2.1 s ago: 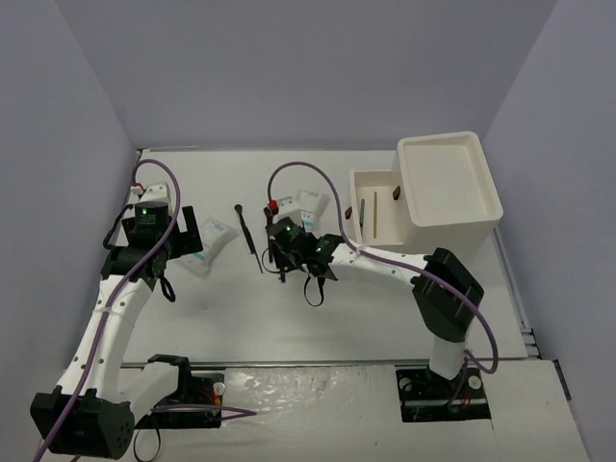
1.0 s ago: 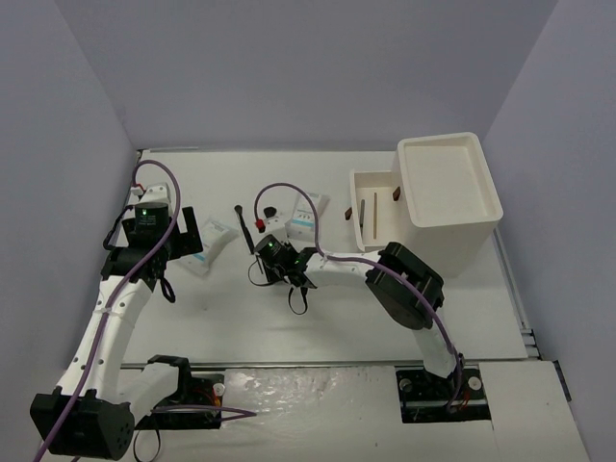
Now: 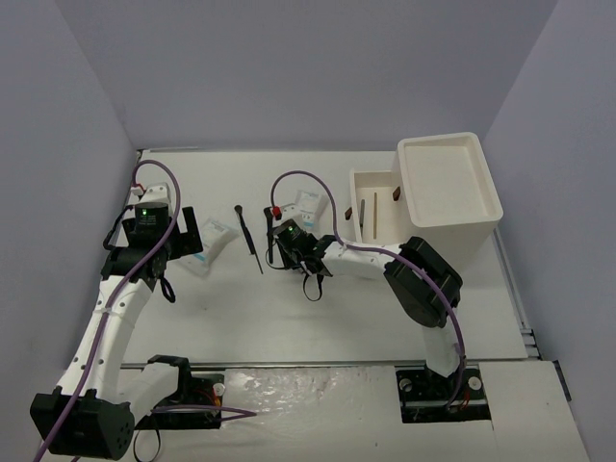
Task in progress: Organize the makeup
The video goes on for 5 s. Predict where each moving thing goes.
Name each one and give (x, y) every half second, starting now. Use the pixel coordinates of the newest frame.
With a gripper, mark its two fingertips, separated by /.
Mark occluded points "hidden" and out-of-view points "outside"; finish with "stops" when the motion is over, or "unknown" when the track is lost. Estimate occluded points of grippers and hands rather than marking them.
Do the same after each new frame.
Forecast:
robot's left gripper: (157, 247)/(193, 239) (157, 247)/(193, 239) (157, 247)/(193, 239) (158, 247)/(194, 240) (161, 248)/(197, 241) (188, 252)/(217, 243) (231, 242)/(242, 238) (239, 242)/(244, 240) (235, 230)/(238, 229) (237, 224)/(240, 222) (237, 221)/(241, 219)
robot's right gripper: (288, 258)/(294, 256) (290, 260)/(295, 258) (292, 261)/(293, 261) (297, 243)/(297, 243) (375, 204)/(376, 204) (357, 200)/(389, 199) (376, 200)/(413, 199) (377, 211)/(413, 208) stops

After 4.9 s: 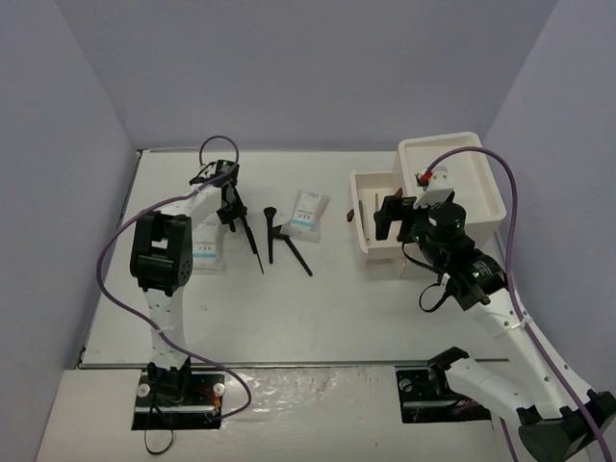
white drawer with brown handle: (381, 215) (381, 215) (381, 215) (381, 215) (381, 215) (381, 215) (381, 215) (381, 215) (381, 215) (388, 214) (406, 213)
thin white makeup pencil: (239, 245) (239, 245) (242, 243) (287, 217) (304, 215) (312, 218) hidden hidden (368, 220) (368, 220) hidden
robot's left gripper: (237, 220)/(241, 218) (237, 221)/(237, 221) (241, 225)/(241, 225) (284, 190)/(284, 190) (302, 188)/(302, 188) (305, 196)/(307, 195) (276, 217)/(301, 211) (264, 222)/(295, 227) (297, 209)/(322, 223) (331, 209)/(352, 225) (344, 202)/(364, 218)
robot's right gripper: (375, 215)/(411, 211) (375, 216)/(410, 212) (352, 226)/(383, 218) (301, 236)/(324, 227) (293, 227)/(312, 221) (306, 220)/(306, 220) (344, 210)/(344, 210) (368, 203)/(377, 202) (369, 175)/(404, 172) (385, 179)/(418, 181) (378, 180)/(409, 182)

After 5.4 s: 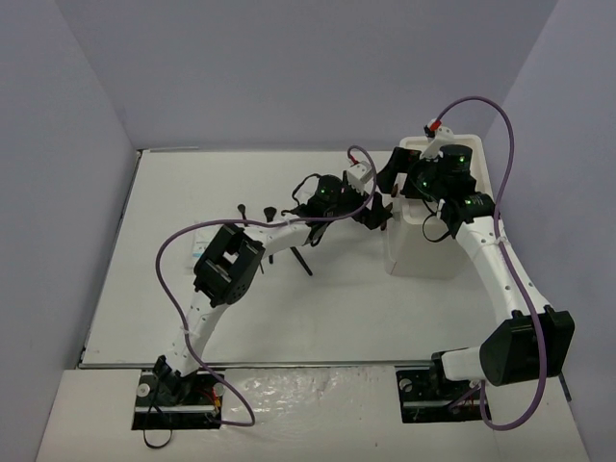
robot's left gripper: (374, 198)/(393, 214) (371, 199)/(391, 212) (286, 176)/(318, 182) (180, 217)/(217, 215) (174, 237)/(211, 234) (174, 236)/(210, 234) (174, 236)/(210, 233) (175, 236)/(211, 233) (211, 222)/(243, 225) (268, 208)/(295, 222) (329, 192)/(350, 213)
robot's right gripper: (373, 179)/(402, 181) (375, 179)/(403, 181) (369, 172)/(403, 168) (360, 194)/(383, 183) (376, 200)/(389, 187) (388, 193)/(398, 183) (389, 193)/(397, 185) (386, 195)/(394, 187) (413, 142)/(436, 143) (393, 164)/(410, 166) (398, 163)/(401, 163)

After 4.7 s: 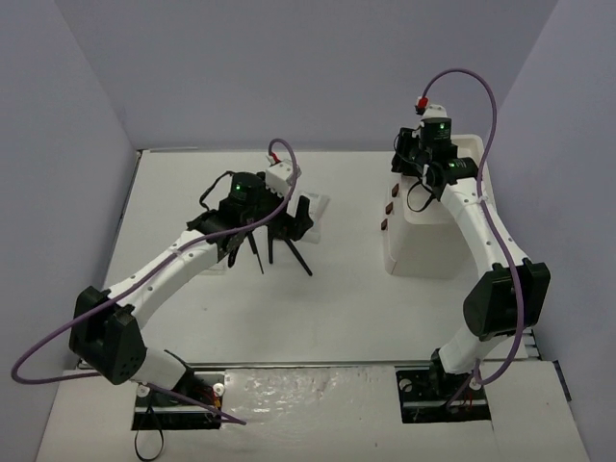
white drawer with brown handle: (428, 194) (426, 194) (420, 192) (418, 192) (418, 192) (412, 192) (397, 195) (378, 199) stops
robot's left gripper: (288, 205)/(314, 222) (347, 191)/(364, 212) (375, 191)/(384, 211) (383, 188)/(390, 204) (388, 190)/(391, 196) (388, 195)/(388, 196) (359, 201)/(359, 202) (343, 205)/(348, 211) (315, 197)/(336, 211) (242, 218)/(272, 217) (236, 227)/(250, 224)
robot's right gripper: (393, 162)/(404, 163) (396, 163)/(399, 164) (387, 166)/(390, 166) (384, 167)/(387, 166) (384, 166)/(387, 166) (385, 167)/(388, 167) (387, 166)/(390, 167) (386, 167)/(389, 167) (382, 166)/(406, 166) (408, 162)/(445, 164) (413, 185)/(450, 189)

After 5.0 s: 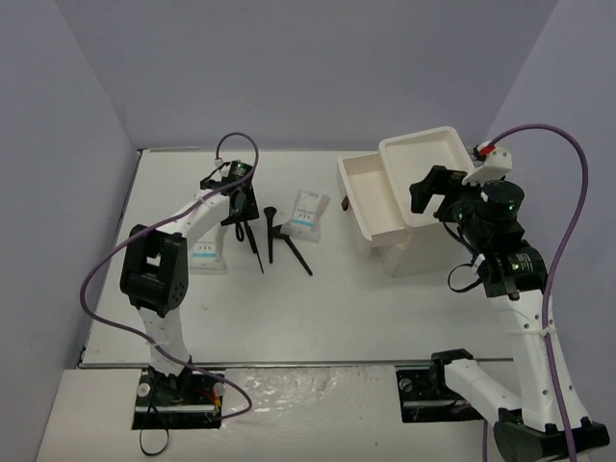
small black makeup brush: (247, 229) (248, 229) (250, 226) (315, 176) (365, 184) (379, 198) (376, 199) stops
thin black liner brush: (257, 252) (257, 252) (257, 252) (257, 252) (257, 252) (257, 252) (257, 252) (257, 252) (258, 253) (266, 248) (322, 197)
robot's left gripper: (237, 222)/(250, 219) (244, 222)/(249, 221) (250, 215)/(250, 215) (325, 162)/(326, 161) (357, 169)/(363, 164) (312, 179)/(329, 173) (241, 235)/(262, 229) (247, 237)/(262, 233) (253, 239)/(257, 237) (256, 243)/(256, 243) (334, 170)/(334, 170)
robot's right gripper: (411, 187)/(448, 190) (405, 194)/(442, 196) (406, 195)/(444, 197) (415, 195)/(453, 198) (418, 197)/(457, 201) (419, 202)/(457, 205) (419, 207)/(458, 210) (418, 211)/(456, 213) stops

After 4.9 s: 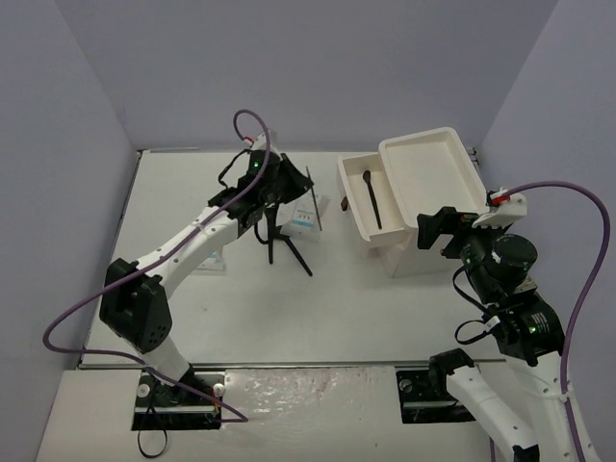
thin black liner brush: (314, 198) (372, 188) (371, 194) (379, 204) (386, 211) (387, 212) (387, 212) (387, 212) (388, 211) stops
large black powder brush: (269, 235) (269, 235) (269, 235) (269, 235) (269, 235) (258, 234) (273, 197) (352, 174) (384, 199) (394, 200) (394, 200)
robot's left gripper: (313, 182)/(313, 182) (369, 164)/(374, 161) (326, 177)/(348, 170) (253, 239)/(275, 236) (259, 253)/(274, 252) (262, 249)/(263, 249) (270, 223)/(272, 223) (366, 187)/(367, 186) (378, 196)/(389, 191) (327, 212)/(349, 206) (262, 252)/(292, 243)
robot's right gripper: (418, 215)/(456, 217) (419, 217)/(458, 220) (420, 220)/(459, 223) (420, 221)/(459, 223) (420, 221)/(459, 224) (420, 221)/(459, 224) (420, 221)/(459, 224) (424, 221)/(463, 225) (428, 222)/(468, 226) (429, 222)/(469, 226) (414, 222)/(452, 221)

